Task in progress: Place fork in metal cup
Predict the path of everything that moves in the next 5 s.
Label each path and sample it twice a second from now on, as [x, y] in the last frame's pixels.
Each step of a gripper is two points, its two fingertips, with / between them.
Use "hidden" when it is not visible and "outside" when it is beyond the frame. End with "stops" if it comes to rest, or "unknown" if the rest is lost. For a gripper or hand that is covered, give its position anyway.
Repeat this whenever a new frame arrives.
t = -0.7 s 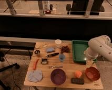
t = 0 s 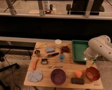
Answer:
robot's right gripper: [87, 66]/[84, 53] [87, 66]/[84, 53] [87, 66]/[84, 53] [87, 66]/[84, 53] [87, 66]/[84, 53] [84, 69]/[80, 56] [82, 72]/[77, 59] [79, 74]/[75, 61] [76, 76]/[71, 63] [73, 78]/[68, 65] [72, 78]/[67, 65]

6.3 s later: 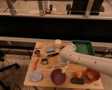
robot's right gripper: [63, 72]/[57, 60] [61, 70]/[55, 58] [59, 69]/[52, 58] [57, 67]/[51, 56] [55, 66]/[50, 55] [54, 66]/[50, 56] [53, 68]/[50, 57] [51, 68]/[48, 58] [51, 69]/[48, 58] [54, 68]/[51, 58] [55, 69]/[52, 58]

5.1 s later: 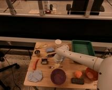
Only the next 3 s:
robot's right gripper: [55, 69]/[52, 59] [55, 69]/[52, 60] [55, 70]/[52, 60] [55, 69]/[52, 61] [55, 68]/[53, 63] [55, 66]/[54, 65] [55, 65]/[55, 63]

